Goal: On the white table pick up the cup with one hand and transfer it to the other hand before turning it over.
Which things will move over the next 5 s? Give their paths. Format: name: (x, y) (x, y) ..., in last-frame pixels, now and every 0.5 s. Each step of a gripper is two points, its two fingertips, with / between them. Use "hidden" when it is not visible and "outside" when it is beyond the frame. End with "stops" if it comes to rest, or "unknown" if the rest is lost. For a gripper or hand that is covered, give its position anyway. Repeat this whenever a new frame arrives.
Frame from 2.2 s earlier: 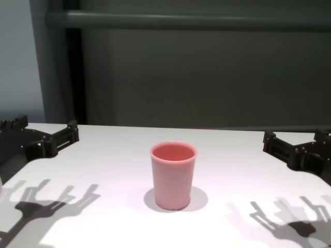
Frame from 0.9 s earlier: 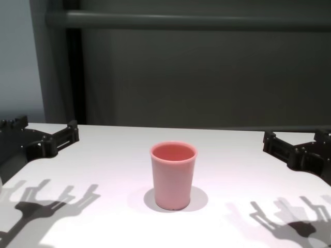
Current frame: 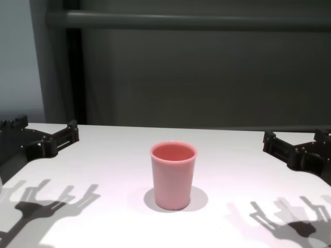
robot's left gripper: (25, 119)/(71, 124) (25, 119)/(71, 124) (24, 118)/(70, 123) (26, 104)/(71, 116) (39, 76)/(79, 105) (54, 50)/(83, 92) (84, 43)/(95, 95) (114, 64)/(105, 119) (137, 83)/(113, 136) (154, 100)/(122, 149) (169, 109)/(132, 155)

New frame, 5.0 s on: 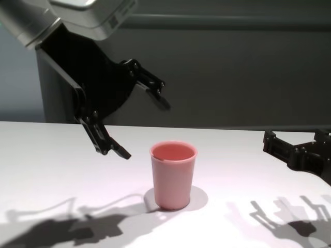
robot's left gripper: (169, 109)/(132, 155) (181, 122)/(140, 164) (182, 129)/(142, 169) (180, 136)/(142, 173) (180, 143)/(142, 179) (177, 150)/(140, 185) (180, 156)/(143, 191) (181, 157)/(145, 192) (181, 157)/(146, 193) (180, 161)/(144, 196) (177, 163)/(146, 193)

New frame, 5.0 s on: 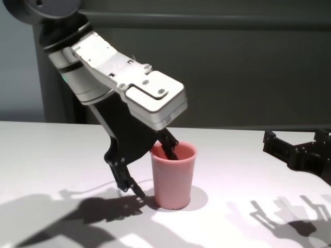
pink cup: (173, 175) (173, 175) (164, 169) (171, 164) (171, 154) (175, 128) (181, 94) (187, 59) (194, 36) (205, 42) (212, 36)
robot's left gripper: (177, 163)/(146, 193) (170, 167)/(150, 186) (163, 172)/(155, 180) (162, 173)/(160, 175) (165, 164)/(163, 167) (170, 141)/(169, 145) (181, 104)/(180, 108) (190, 66)/(191, 68) (199, 43)/(201, 45) (210, 44)/(211, 46) (217, 38)/(218, 39)

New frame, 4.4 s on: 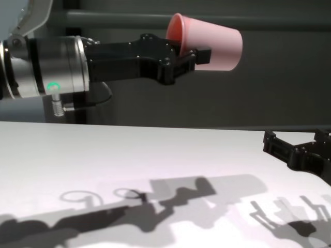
pink cup: (203, 43) (210, 37) (216, 32) (218, 32) (214, 32) stops
robot's left gripper: (208, 44)/(210, 45) (216, 39)/(217, 41) (221, 34)/(223, 36) (222, 34)/(224, 36) (219, 35)/(220, 36) stops
robot's right gripper: (270, 131)/(318, 130) (270, 131)/(318, 130) (270, 131)/(318, 130) (270, 131)/(318, 130) (270, 131)/(318, 130) (270, 131)/(318, 130) (270, 130)/(318, 130) (267, 128)/(314, 129) (279, 121)/(324, 128) (304, 104)/outside (317, 80)/outside

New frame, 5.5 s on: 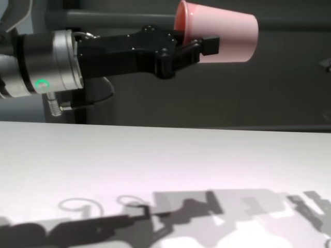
robot's right gripper: (325, 63)/(329, 110) (318, 56)/(307, 107) (309, 41)/(288, 95) (295, 27)/(270, 83) (277, 14)/(252, 72) (265, 4)/(240, 65) outside/(227, 59) outside/(219, 58) outside/(218, 58) outside/(219, 55) (238, 4)/(220, 52)

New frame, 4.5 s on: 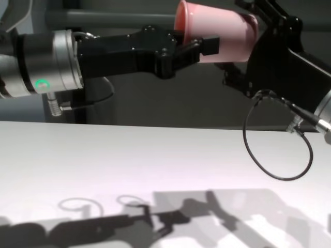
robot's left gripper: (219, 35)/(220, 37) (219, 35)/(220, 36) (219, 35)/(220, 37) (219, 34)/(222, 38) (219, 31)/(230, 42) (215, 27)/(235, 46) (213, 28)/(236, 51) (195, 31)/(217, 53) (149, 29)/(173, 49) (98, 26)/(127, 42) (58, 38)/(92, 51)

